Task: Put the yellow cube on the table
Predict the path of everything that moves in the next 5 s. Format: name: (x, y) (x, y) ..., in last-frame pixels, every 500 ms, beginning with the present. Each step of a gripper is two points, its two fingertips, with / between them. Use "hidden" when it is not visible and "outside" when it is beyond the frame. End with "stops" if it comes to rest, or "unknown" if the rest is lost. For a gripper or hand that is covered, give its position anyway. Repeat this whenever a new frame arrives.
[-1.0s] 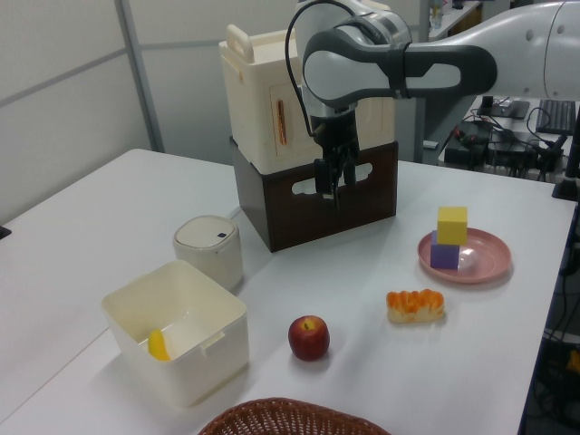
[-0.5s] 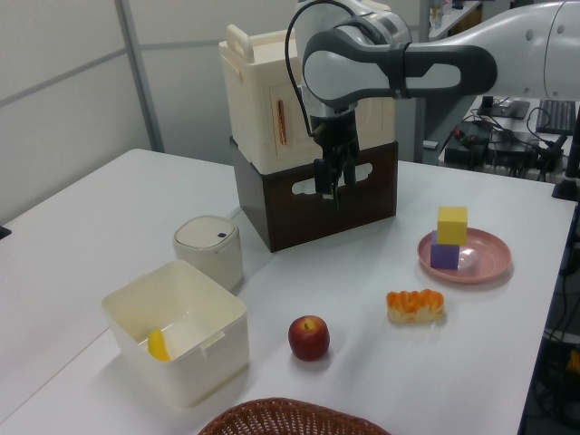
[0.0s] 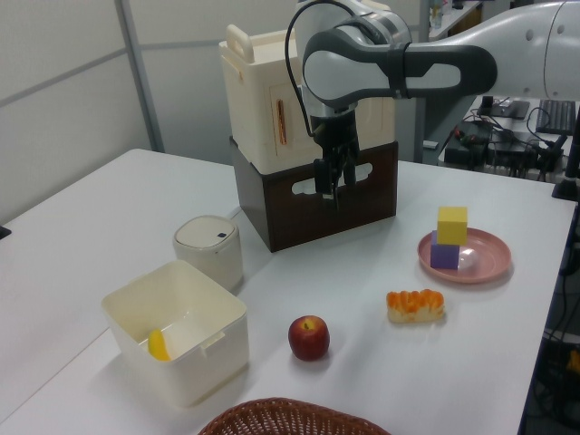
yellow cube: (452, 226) (452, 226) (452, 226) (452, 226) (452, 226) (452, 226) (452, 226) (452, 226) (452, 226) (440, 219) (399, 221)
gripper: (350, 185)/(334, 208) (350, 185)/(334, 208) (350, 186)/(333, 209) (348, 206)/(333, 230) (358, 224)/(346, 247) (375, 202)/(363, 225) (425, 177)/(416, 198) (456, 193)/(449, 213) (456, 207)/(451, 227) (451, 209)/(448, 221) (408, 203)/(404, 216)

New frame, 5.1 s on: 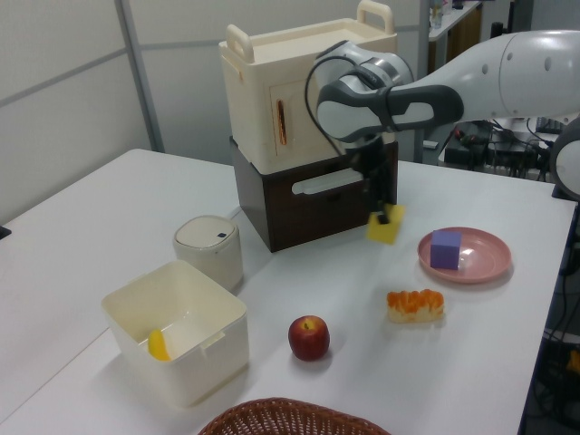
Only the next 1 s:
yellow cube: (386, 224) (332, 270) (299, 281)
gripper: (394, 208)/(389, 221) (362, 208)/(347, 230) (346, 180)/(327, 203)

